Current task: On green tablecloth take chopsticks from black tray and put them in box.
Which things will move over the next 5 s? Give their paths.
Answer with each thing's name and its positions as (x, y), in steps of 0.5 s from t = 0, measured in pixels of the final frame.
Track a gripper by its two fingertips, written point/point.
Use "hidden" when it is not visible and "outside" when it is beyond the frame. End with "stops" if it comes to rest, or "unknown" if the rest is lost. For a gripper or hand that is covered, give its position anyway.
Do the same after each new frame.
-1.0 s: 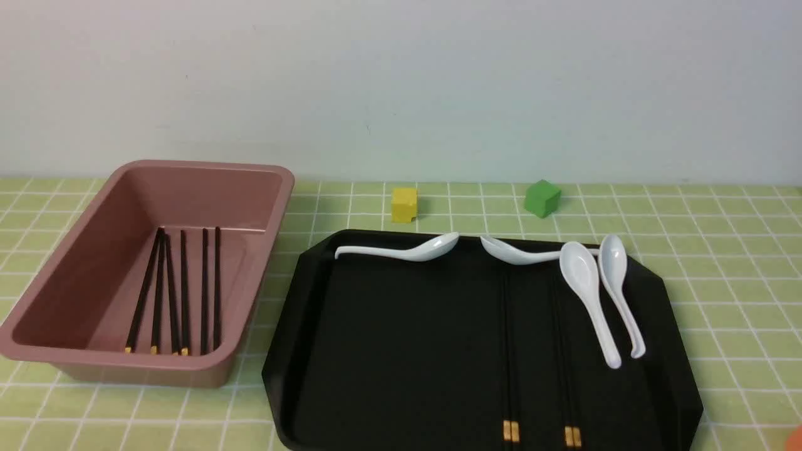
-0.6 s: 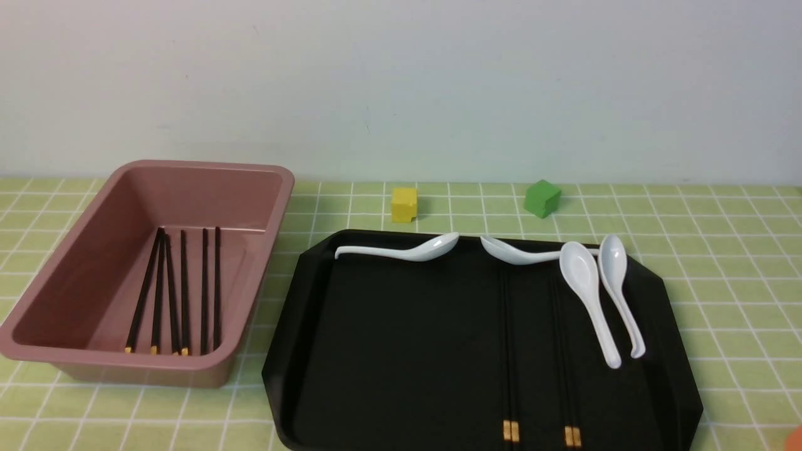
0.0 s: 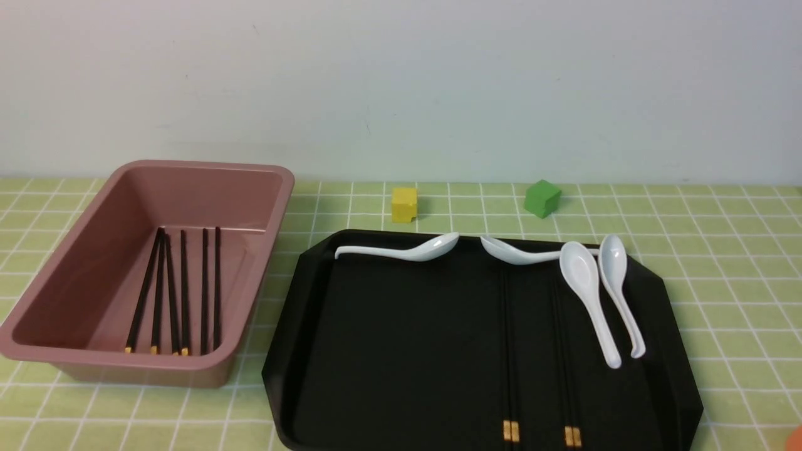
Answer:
pair of black chopsticks with gold bands: (509, 356) (509, 356) (509, 356) (509, 356) (509, 356) (509, 356) (509, 356) (511, 356) (370, 239) (228, 123) (191, 241)
robot's right gripper: outside outside outside outside outside (563, 419)/(564, 419) (503, 364)/(523, 364) (500, 405)/(533, 404) (485, 382)/(501, 383) (224, 175)/(240, 178) (123, 249)/(146, 245)

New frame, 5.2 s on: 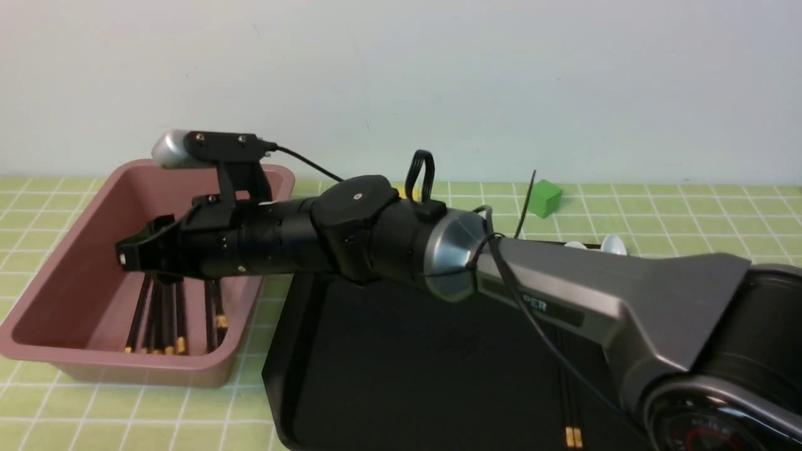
robot's right gripper: (123, 253)/(151, 249) (149, 216)/(150, 216) (647, 24)/(648, 23) outside outside outside (794, 433)/(800, 430) outside outside stops

